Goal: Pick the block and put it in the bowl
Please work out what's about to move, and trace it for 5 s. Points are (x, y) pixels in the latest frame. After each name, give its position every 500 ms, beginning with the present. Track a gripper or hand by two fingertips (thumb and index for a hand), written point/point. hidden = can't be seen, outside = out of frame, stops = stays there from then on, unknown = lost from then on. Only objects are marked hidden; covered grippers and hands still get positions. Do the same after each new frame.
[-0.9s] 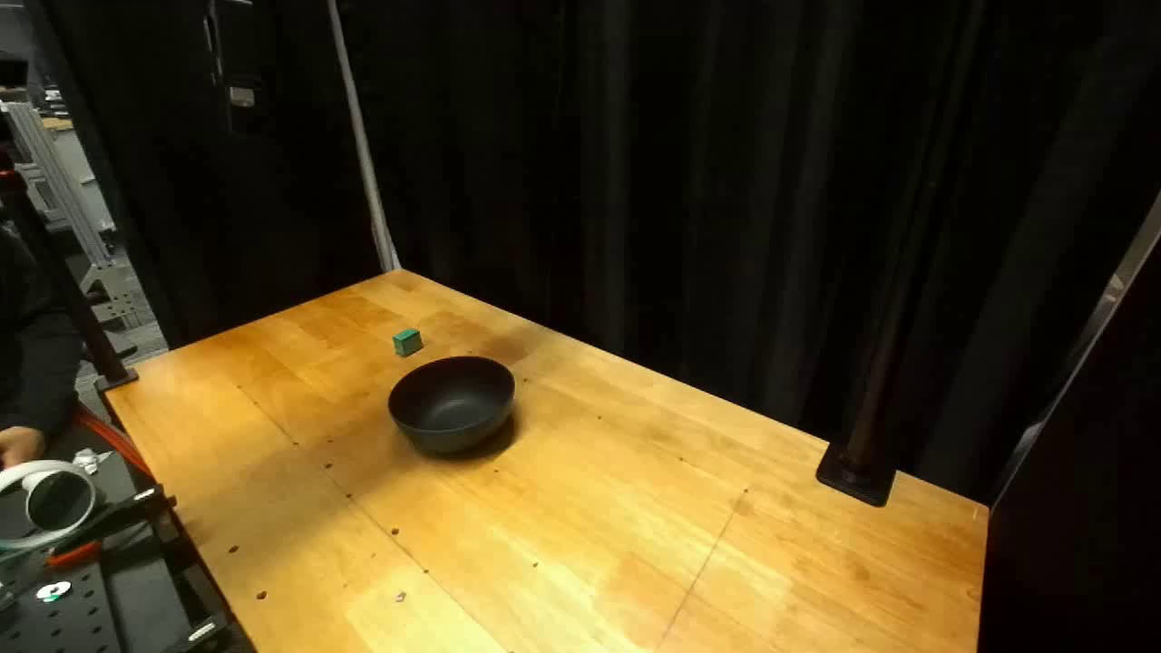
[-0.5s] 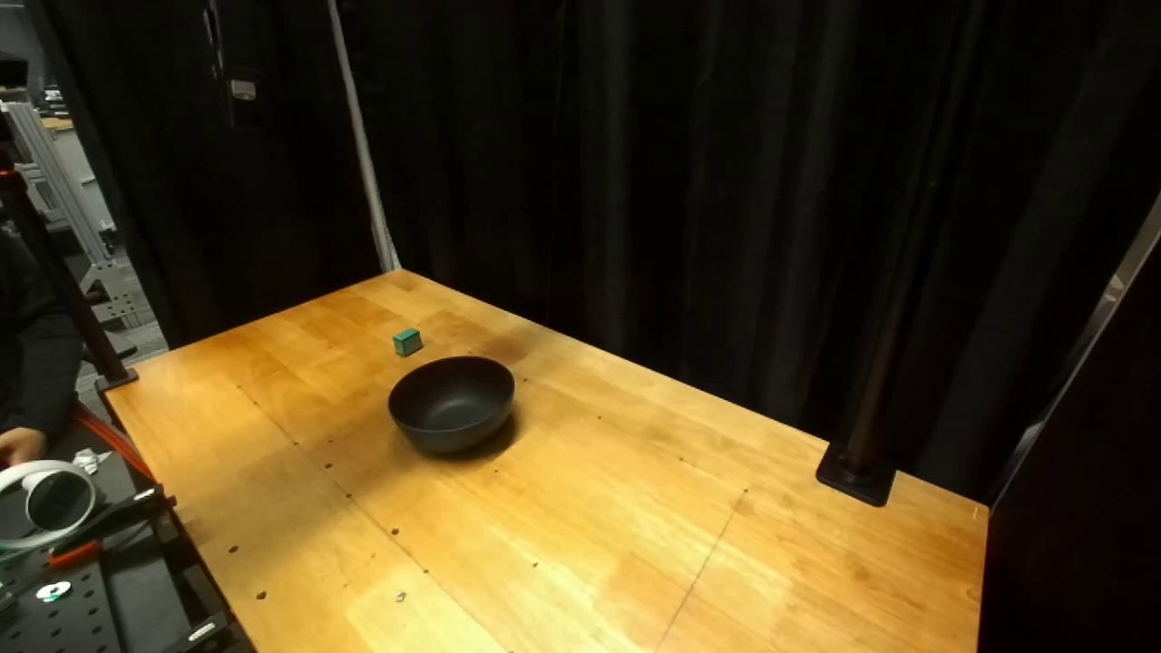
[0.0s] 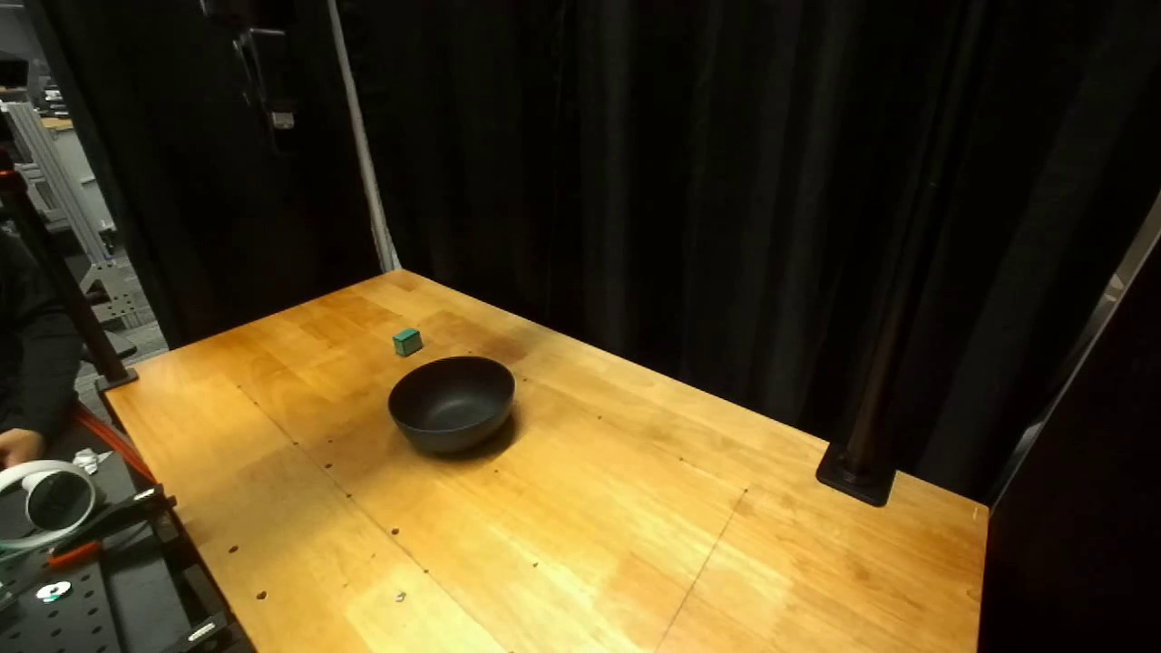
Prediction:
human hand on the right: (5, 463)/(25, 464) (10, 386)/(44, 398) (19, 350)/(52, 373) (32, 344)/(59, 370) (36, 346)/(62, 369) (33, 349)/(59, 371) stops
human hand on the left: outside outside (16, 403)/(4, 444) (23, 431)/(5, 463) outside outside outside outside outside outside outside
gripper: (292, 152)/(277, 147) (326, 213)/(304, 205) (335, 288)/(312, 279) (356, 298)/(333, 292) (408, 298)/(387, 294) (430, 329)/(414, 323) (415, 341)/(403, 333) (405, 334)/(394, 325) (397, 335)/(388, 325) (397, 348)/(390, 339) (401, 346)/(397, 342)

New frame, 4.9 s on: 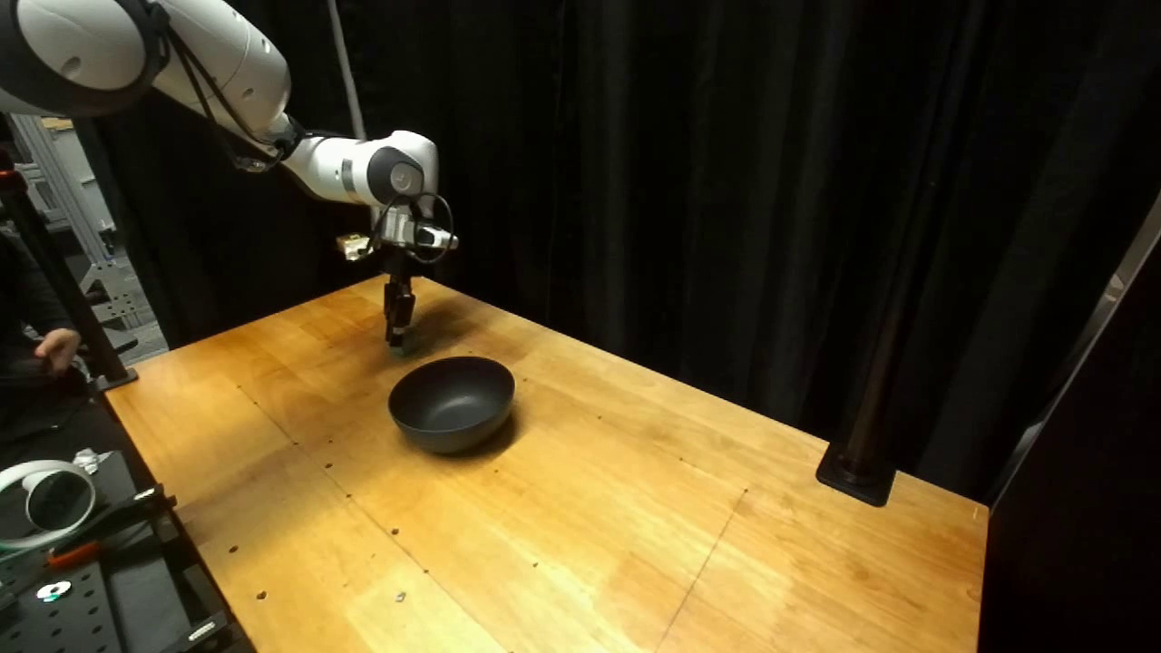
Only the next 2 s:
green block: (401, 343) (433, 310) (467, 285) (470, 311) (445, 363)
human hand on the right: (36, 352)/(54, 374) (24, 355)/(46, 376) (12, 361)/(38, 379) (5, 364)/(32, 381) (1, 365)/(28, 381)
gripper: (399, 348)/(395, 343) (420, 328)/(416, 324) (459, 285)/(458, 284) (456, 311)/(461, 313) (414, 328)/(421, 331)

